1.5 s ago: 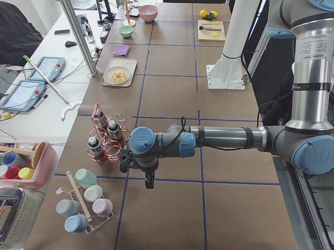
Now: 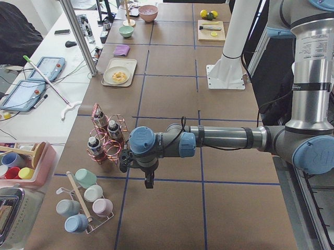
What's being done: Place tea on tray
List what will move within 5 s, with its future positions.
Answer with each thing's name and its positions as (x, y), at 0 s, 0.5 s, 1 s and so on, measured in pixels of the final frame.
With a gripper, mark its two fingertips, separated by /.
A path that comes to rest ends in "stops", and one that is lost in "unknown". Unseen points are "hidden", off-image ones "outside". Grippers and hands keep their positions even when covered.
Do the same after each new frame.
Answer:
robot's left gripper: (151, 184)/(153, 164) (150, 182)/(151, 162) (144, 160)/(148, 142) (139, 128)/(142, 113) (130, 118)/(133, 104) (120, 122)/(123, 108) (116, 128)/(119, 114) (112, 128)/(115, 115) (111, 128)/(114, 117) stops

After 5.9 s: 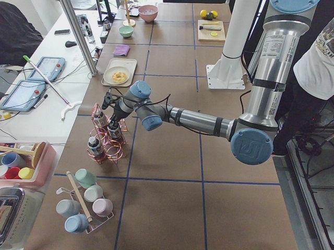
tea bottle with white cap: (116, 133) (114, 130) (113, 128) (111, 124) (119, 112) (129, 98) (140, 82) (149, 72) (156, 65) (159, 65) (161, 65)
robot's left gripper: (110, 126)/(111, 121) (107, 124)/(109, 119) (107, 118)/(108, 113) (104, 114)/(105, 109) (108, 103)/(109, 98) (123, 86)/(124, 81) (134, 70)/(135, 66) (148, 59)/(149, 56) (152, 54)/(152, 51) (156, 55)/(156, 52) (158, 55)/(158, 52)

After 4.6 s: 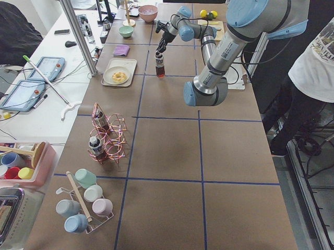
robot's left gripper: (157, 55)/(157, 52) (158, 56)/(158, 52) (158, 54)/(159, 46) (153, 53)/(155, 45) (144, 66)/(148, 57) (144, 99)/(150, 90) (146, 118)/(152, 108) (148, 125)/(154, 113) (146, 137)/(151, 123) (145, 140)/(150, 125) (145, 140)/(150, 125)
robot's right gripper: outside outside outside outside outside outside (155, 14)/(156, 11) (162, 31)/(163, 26) (165, 49)/(166, 42) (160, 56)/(161, 49) (160, 58)/(160, 50)

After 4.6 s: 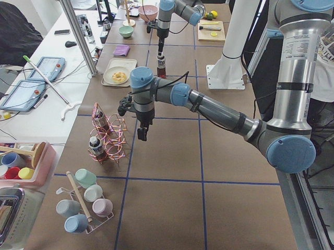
tea bottle with white cap: (161, 65) (161, 65) (161, 65) (161, 65) (158, 63) (154, 60) (138, 52) (132, 51) (127, 52) (123, 53) (122, 53)
robot's right gripper: (160, 57)/(161, 49) (160, 58)/(160, 51) (160, 58)/(160, 53) (160, 59)/(161, 54) (160, 58)/(161, 55) (155, 52)/(155, 49) (139, 41)/(139, 38) (123, 41)/(124, 39) (120, 43)/(121, 40) stops

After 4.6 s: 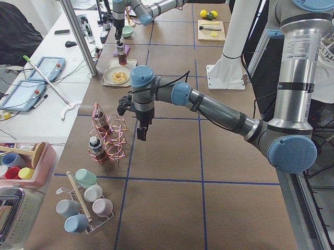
robot's left gripper: (144, 140)/(149, 125) (144, 140)/(149, 125) (144, 141)/(149, 126) (144, 141)/(149, 126) (144, 141)/(149, 126) (144, 142)/(149, 126) (147, 161)/(152, 144) (152, 188)/(156, 169) stops
robot's right gripper: (119, 44)/(120, 42) (120, 45)/(121, 42) (119, 46)/(121, 41) (119, 44)/(121, 37) (130, 29)/(132, 23) (152, 14)/(151, 9) (162, 4)/(159, 0) (165, 1)/outside outside outside (170, 0)/outside

